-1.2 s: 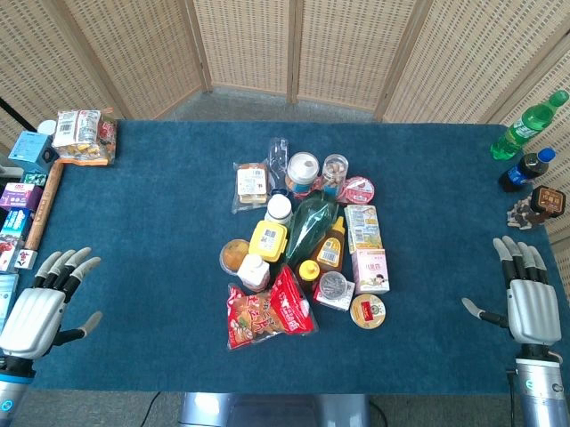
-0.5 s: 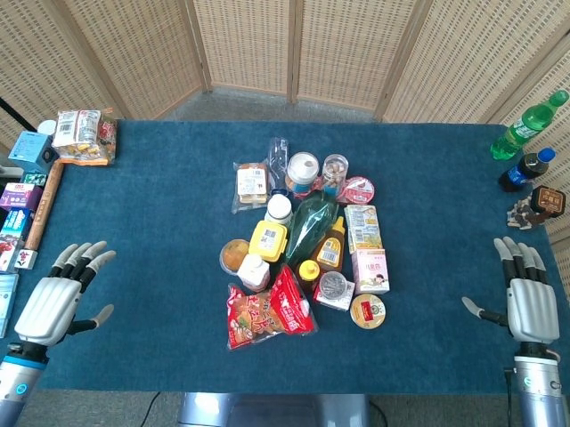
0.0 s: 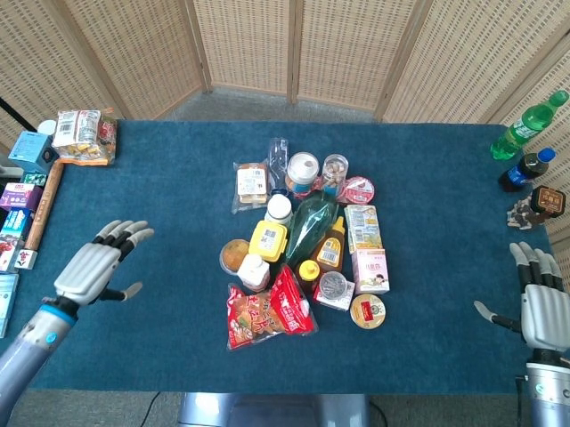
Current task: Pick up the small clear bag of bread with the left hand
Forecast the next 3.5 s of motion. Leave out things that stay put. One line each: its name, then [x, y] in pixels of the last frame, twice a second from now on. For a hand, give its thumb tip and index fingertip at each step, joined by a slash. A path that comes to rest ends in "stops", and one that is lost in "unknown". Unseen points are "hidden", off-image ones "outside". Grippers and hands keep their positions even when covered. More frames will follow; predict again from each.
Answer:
small clear bag of bread: [251, 186] [251, 186] [251, 186] [251, 186] [251, 186] [248, 185] [230, 181] [195, 175]
left robot hand: [141, 284]/[153, 231] [177, 250]/[191, 197] [214, 227]/[228, 178] [246, 209]/[260, 164] [252, 206]/[263, 164] [245, 203]/[255, 166] [228, 200]/[238, 160] [193, 197]/[202, 149]
right robot hand: [475, 302]/[512, 244] [490, 306]/[531, 249] [511, 314]/[553, 257] [532, 322]/[568, 265] [545, 328]/[568, 272] [553, 332]/[568, 276] [530, 324]/[568, 269] [512, 321]/[566, 267]

